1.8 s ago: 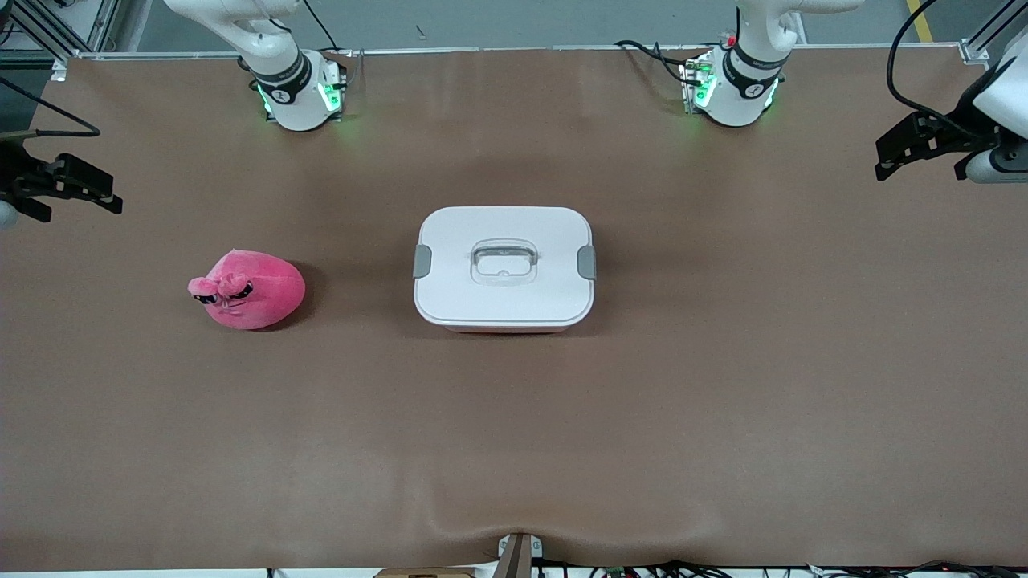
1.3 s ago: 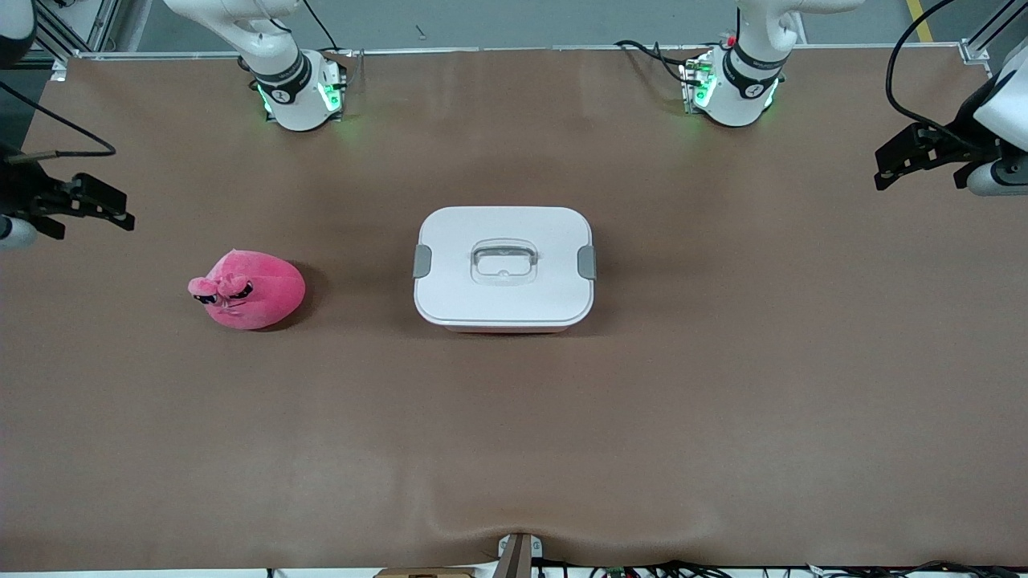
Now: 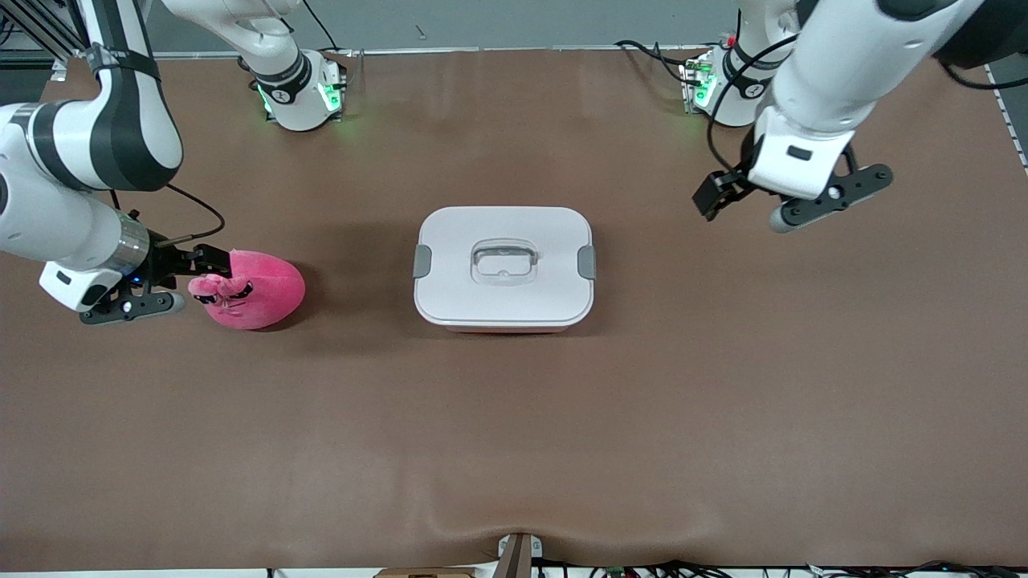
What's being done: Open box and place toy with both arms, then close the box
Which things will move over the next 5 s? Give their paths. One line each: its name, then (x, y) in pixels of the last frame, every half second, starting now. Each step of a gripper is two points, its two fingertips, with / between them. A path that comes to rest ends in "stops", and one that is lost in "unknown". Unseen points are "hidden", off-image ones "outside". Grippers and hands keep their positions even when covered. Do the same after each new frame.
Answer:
pink plush toy: (249, 291) (249, 291) (249, 291) (249, 291) (249, 291) (247, 289) (239, 285) (232, 281) (231, 279) (224, 282) (240, 281)
robot's left gripper: (706, 217)/(762, 192) (633, 246)/(661, 201) (590, 262)/(609, 216) (539, 266)/(543, 222) (518, 268)/(519, 231) (510, 267)/(510, 234) (507, 266)/(508, 239) (504, 266)/(504, 244) (503, 262)/(504, 250) stops
robot's right gripper: (175, 283)/(227, 273) (202, 284)/(245, 275) (214, 284)/(247, 277) (216, 290)/(246, 284) (227, 288)/(238, 286) (223, 285)/(225, 285) (199, 278)/(201, 278) (185, 268)/(187, 267) (186, 264)/(188, 263) (183, 263)/(185, 262) (196, 262)/(198, 261)

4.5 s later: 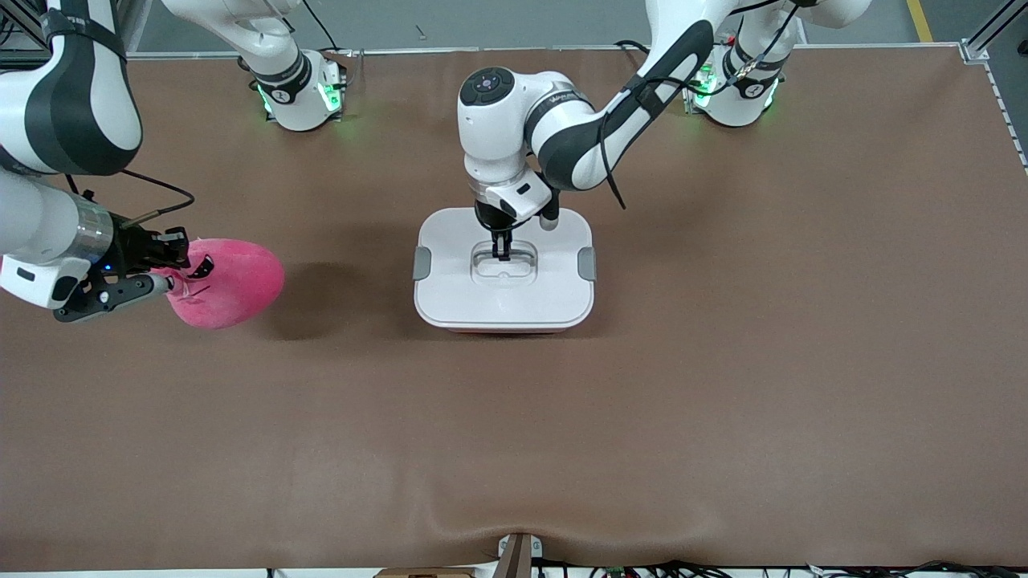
pink plush toy: (223, 283) (241, 281) (270, 269) (299, 257) (335, 245) (405, 234) (447, 244) (456, 256) (454, 260) (461, 267) (507, 272)
white box lid with grey handle: (504, 267) (505, 267) (580, 267) (654, 267) (728, 265) (798, 258) (832, 244) (836, 229) (832, 217) (826, 210) (826, 208)
robot's left gripper: (503, 258)/(503, 255) (503, 256)/(503, 253) (521, 243)/(521, 240) (611, 246)/(611, 242) (738, 267)/(739, 263) (812, 262)/(815, 259) (846, 247)/(849, 244) (845, 230)/(849, 228) (844, 218)/(848, 215) (834, 215)/(838, 213) (835, 214)/(838, 211)
robot's right gripper: (183, 263)/(185, 262) (196, 262)/(198, 261) (210, 243)/(212, 241) (238, 235)/(240, 233) (307, 217)/(309, 215) (396, 192)/(397, 190) (444, 211)/(444, 209) (449, 217)/(449, 215) (449, 229)/(449, 227) (446, 235)/(445, 230) (422, 268)/(418, 227)

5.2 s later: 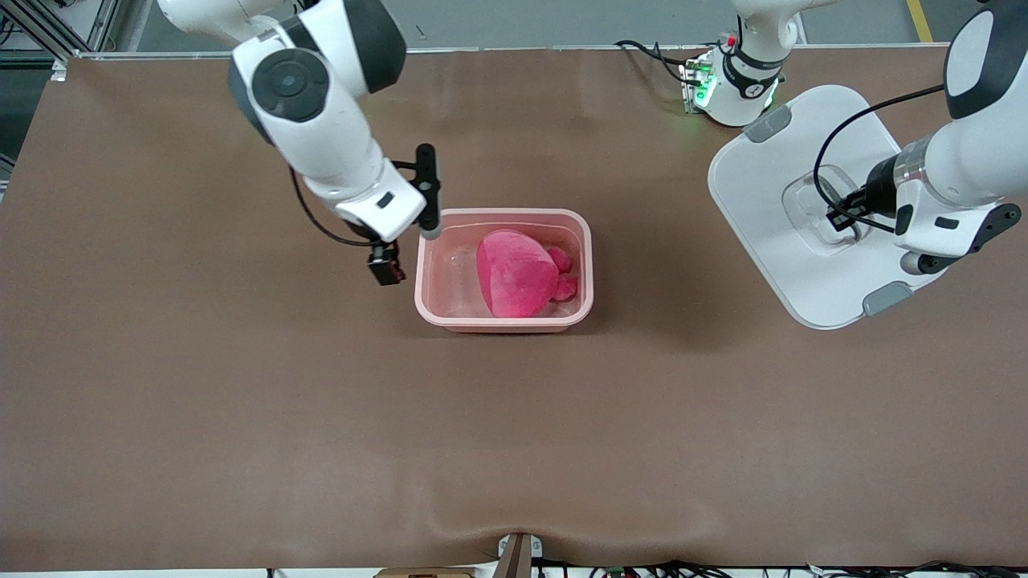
white box lid with grey handle: (826, 207) (825, 202) (820, 201) (815, 201) (786, 211) (715, 230) (646, 254) (598, 275) (563, 295) (555, 304) (540, 306)
robot's left gripper: (834, 211)/(838, 209) (832, 207)/(836, 205) (824, 206)/(828, 204) (819, 207)/(822, 204) (793, 215)/(796, 212) (720, 232)/(723, 228) (624, 252)/(625, 248) (586, 272)/(586, 268) (568, 287)/(567, 283) (563, 297)/(563, 294) (544, 297)/(543, 294)
robot's right gripper: (397, 276)/(395, 225) (296, 287)/(320, 234) (205, 260)/(253, 219) (95, 257)/(151, 235) (36, 240)/(99, 235) (25, 233)/(89, 232) (28, 233)/(92, 232) (36, 231)/(99, 229) (35, 233)/(99, 230) (41, 234)/(105, 231) (45, 234)/(107, 231)

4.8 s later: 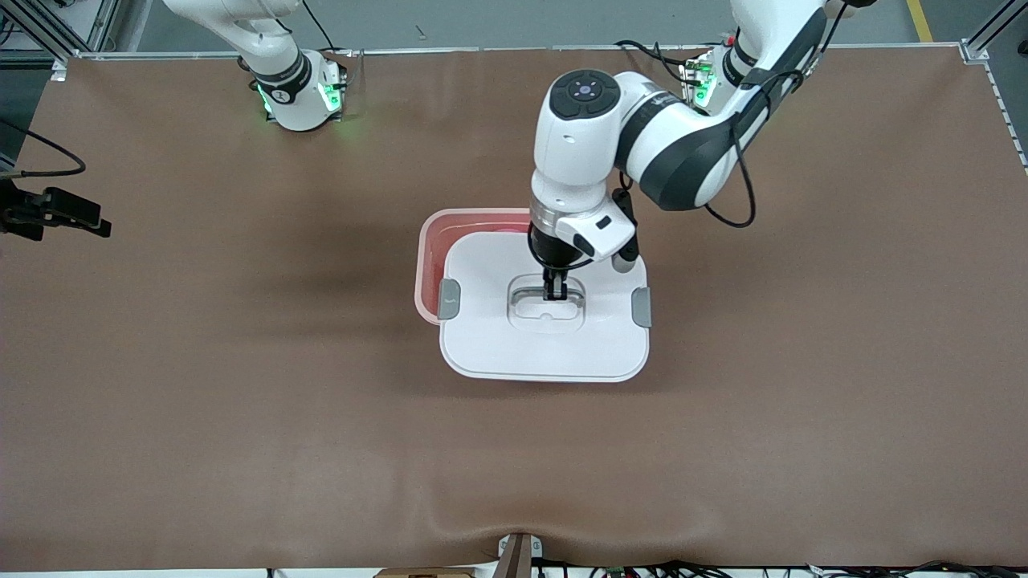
white box lid with grey handle: (545, 307) (532, 306) (524, 297) (519, 283) (514, 270) (510, 268) stops
robot's left gripper: (549, 298)/(549, 295) (538, 303)/(538, 299) (520, 285)/(519, 282) (514, 265)/(514, 262) (514, 261)/(514, 258) (506, 258)/(506, 255) stops

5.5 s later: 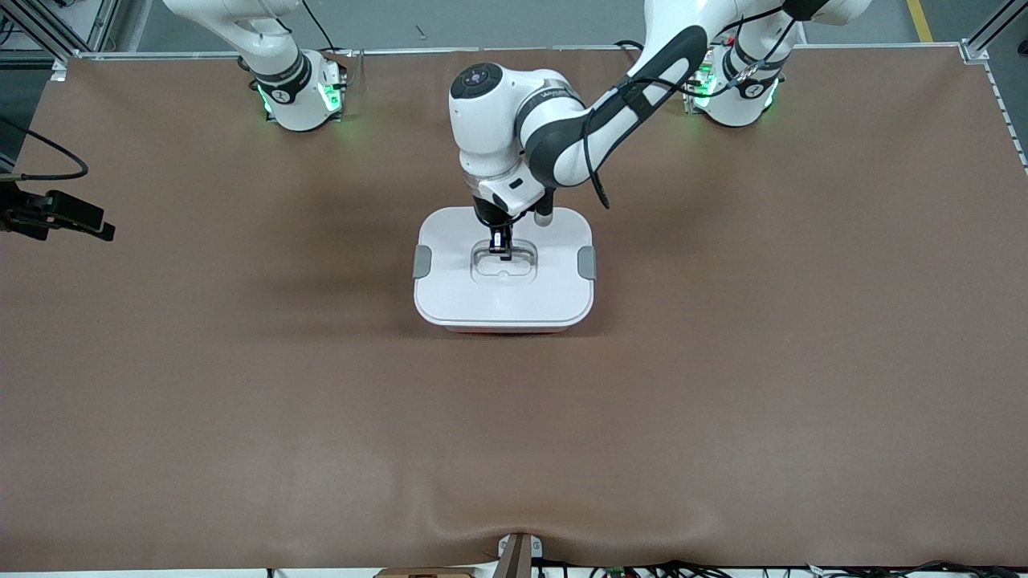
robot's left gripper: (505, 259)/(506, 251) (516, 265)/(519, 229) (574, 280)/(580, 234) (658, 312)/(676, 263) (725, 334)/(759, 292) (783, 343)/(828, 308) (819, 328)/(872, 300) (883, 249)/(947, 230) (897, 193)/(964, 178) (898, 185)/(966, 171) (858, 183)/(924, 174)
robot's right gripper: (48, 234)/(110, 234) (46, 233)/(107, 234) (45, 233)/(106, 234) (40, 229)/(100, 231) (40, 229)/(101, 231) (42, 223)/(103, 225) (44, 221)/(105, 222) (43, 222)/(104, 223) (39, 227)/(101, 227) (35, 230)/(98, 228) (27, 228)/(92, 226)

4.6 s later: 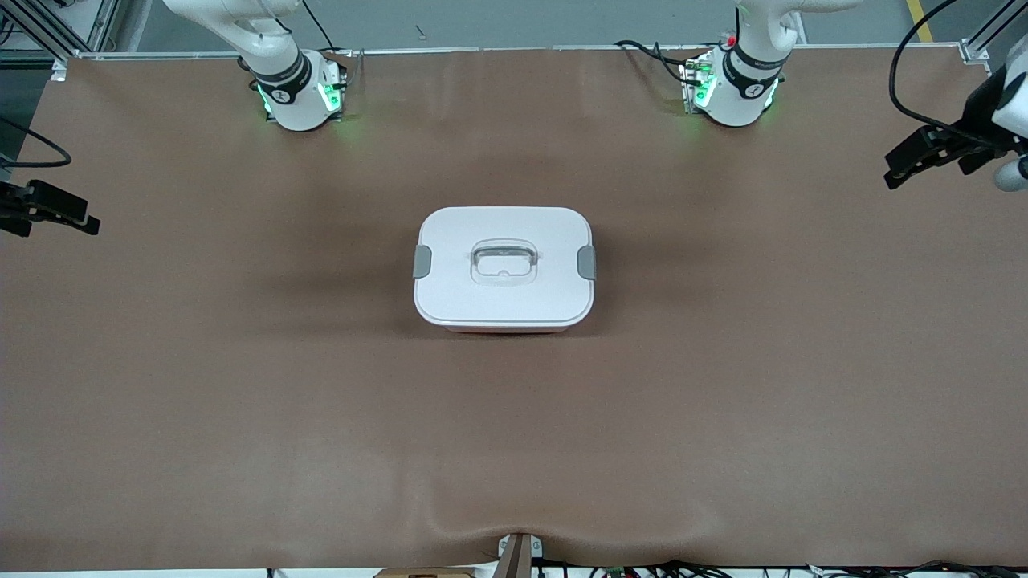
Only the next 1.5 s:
robot's left gripper: (891, 185)/(959, 171) (846, 183)/(912, 175) (853, 185)/(919, 175) (863, 184)/(930, 175)

